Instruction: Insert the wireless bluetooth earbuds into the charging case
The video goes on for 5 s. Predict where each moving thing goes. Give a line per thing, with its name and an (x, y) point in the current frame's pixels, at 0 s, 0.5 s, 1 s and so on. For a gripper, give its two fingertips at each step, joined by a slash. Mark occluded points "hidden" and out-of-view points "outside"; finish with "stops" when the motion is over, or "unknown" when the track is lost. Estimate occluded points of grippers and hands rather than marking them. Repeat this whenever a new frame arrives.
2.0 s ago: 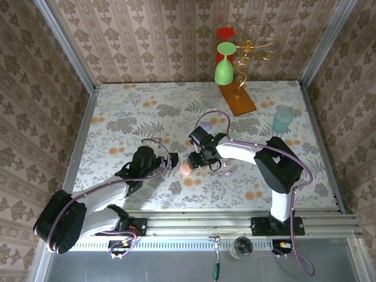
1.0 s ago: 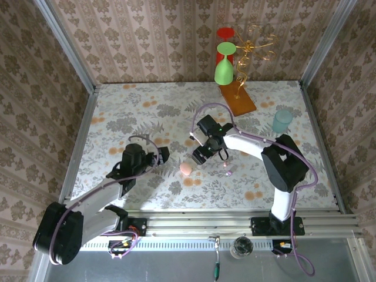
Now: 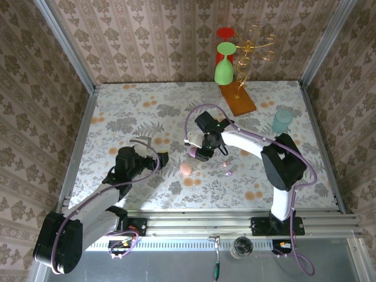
purple charging case: (195, 153) (194, 153) (193, 160) (193, 159) (193, 159) (194, 159) (192, 156) (193, 157) (189, 152) (180, 145) (167, 138)
robot's left gripper: (148, 146)/(166, 151) (172, 149)/(182, 164) (190, 155)/(193, 170) (193, 157)/(194, 169) (194, 158)/(195, 166) (195, 158)/(195, 165) (192, 155)/(193, 162) (192, 159)/(193, 166) (189, 155)/(190, 162) (182, 148)/(184, 155) (162, 137)/(166, 142)
robot's right gripper: (199, 157)/(201, 151) (198, 159)/(200, 152) (198, 166)/(199, 159) (198, 166)/(198, 159) (198, 166)/(198, 159) (198, 166)/(199, 152) (196, 160)/(200, 147) (196, 151)/(201, 138) (201, 154)/(206, 136) (216, 137)/(230, 130) (213, 149)/(220, 141)

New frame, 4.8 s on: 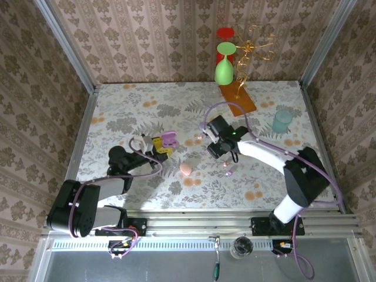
purple charging case: (169, 139) (164, 135) (159, 132) (160, 133) (163, 134) (176, 136) (186, 136) (192, 139) (194, 142) stops
purple earbud: hidden hidden hidden hidden hidden hidden (218, 147) (214, 141) (197, 143) stops
robot's left gripper: (169, 141)/(172, 147) (159, 135)/(163, 140) (159, 135)/(163, 140) (160, 136)/(164, 141) (162, 137)/(165, 142) (176, 138)/(179, 144) (186, 138)/(188, 144) (190, 141)/(193, 147) (193, 143)/(195, 150) stops
robot's right gripper: (215, 149)/(225, 140) (209, 147)/(215, 140) (207, 149)/(212, 142) (210, 148)/(213, 144) (211, 146)/(214, 143) (219, 143)/(222, 143) (216, 143)/(219, 144) (211, 137)/(214, 138) (198, 140)/(200, 140) (197, 142)/(200, 142) (196, 144)/(201, 143)

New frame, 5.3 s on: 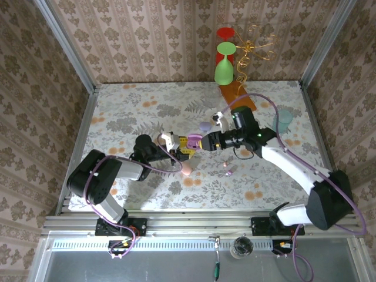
purple charging case: (194, 142) (190, 138) (190, 138) (188, 137) (185, 137) (178, 134) (170, 133) (167, 132) (167, 133) (181, 135) (192, 136)
purple earbud: (195, 145) (192, 142) (192, 141) (191, 141) (188, 139) (180, 137) (173, 135) (170, 135) (170, 135) (184, 138) (194, 139)
robot's left gripper: (193, 143)/(195, 150) (189, 139)/(191, 146) (188, 139)/(191, 146) (187, 138)/(190, 144) (185, 139)/(188, 145) (176, 136)/(179, 142) (167, 134)/(171, 140) (166, 135)/(170, 140) (167, 135)/(171, 141) (180, 137)/(183, 143) (191, 136)/(194, 142)
robot's right gripper: (199, 143)/(207, 141) (225, 151)/(236, 153) (225, 168)/(235, 173) (223, 170)/(231, 174) (220, 164)/(228, 168) (221, 165)/(231, 165) (224, 169)/(232, 166) (226, 171)/(231, 168) (226, 169)/(229, 168) (211, 152)/(215, 152) (197, 140)/(201, 140)

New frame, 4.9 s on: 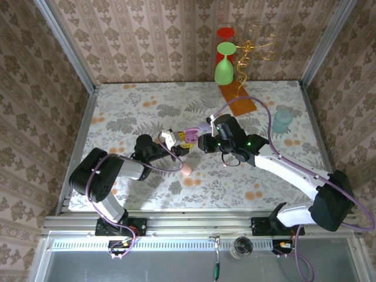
purple charging case: (192, 136) (195, 137) (196, 137) (195, 136) (195, 137) (196, 138) (195, 134) (194, 131) (207, 134) (216, 146) (222, 150)
robot's left gripper: (190, 136)/(193, 143) (194, 138)/(197, 144) (195, 138)/(198, 145) (195, 137)/(198, 144) (194, 138)/(196, 145) (194, 137)/(196, 143) (194, 132)/(197, 138) (196, 130)/(198, 136) (186, 128)/(194, 144) (184, 132)/(194, 150) (176, 130)/(190, 144)
robot's right gripper: (199, 141)/(202, 141) (193, 137)/(196, 136) (192, 139)/(195, 139) (191, 138)/(198, 137) (194, 123)/(202, 123) (194, 131)/(201, 131) (198, 130)/(205, 135) (196, 128)/(197, 130) (208, 131)/(210, 133) (215, 143)/(219, 145) (220, 145)/(231, 149)

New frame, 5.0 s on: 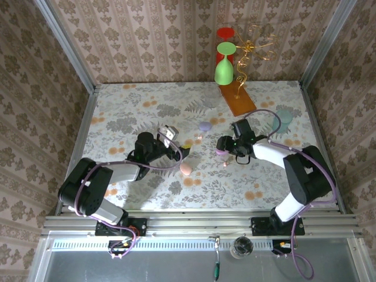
pink charging case: (186, 169) (186, 169) (186, 169) (187, 169) (191, 167) (205, 140) (204, 130) (200, 126) (200, 127) (199, 132) (199, 137)
robot's left gripper: (176, 130)/(190, 144) (140, 129)/(159, 131) (136, 132)/(154, 133) (136, 134)/(154, 134) (136, 132)/(154, 133) (161, 130)/(178, 137) (189, 125)/(202, 135) (200, 125)/(205, 129) (200, 126)/(203, 130) (199, 134)/(201, 138) (200, 141)/(201, 145)
robot's right gripper: (219, 145)/(231, 149) (196, 149)/(210, 144) (183, 165)/(195, 157) (181, 169)/(191, 163) (184, 168)/(192, 164) (204, 134)/(212, 135) (202, 121)/(207, 124) (199, 120)/(203, 123) (199, 120)/(205, 125) (199, 127)/(207, 126) (201, 139)/(203, 135)

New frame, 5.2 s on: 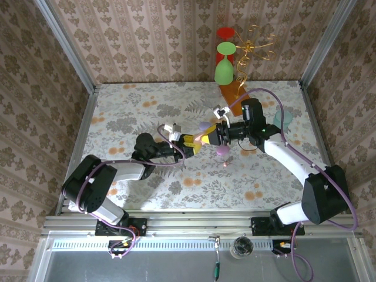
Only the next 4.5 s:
pink charging case: (199, 139) (199, 132) (201, 131) (199, 130) (199, 130) (199, 131) (199, 132) (200, 132) (200, 133) (199, 139)
robot's left gripper: (200, 142)/(200, 145) (192, 133)/(199, 149) (189, 126)/(199, 144) (195, 125)/(202, 140) (198, 128)/(203, 140) (200, 128)/(203, 137) (200, 128)/(204, 138) (201, 129)/(203, 137) (202, 131)/(204, 138) (200, 141)/(201, 148)
robot's right gripper: (202, 138)/(203, 135) (205, 129)/(206, 129) (205, 129)/(206, 132) (202, 128)/(202, 131) (202, 129)/(202, 131) (202, 130)/(202, 132) (202, 130)/(202, 133) (202, 130)/(202, 132) (205, 126)/(206, 134) (208, 135)/(215, 129)

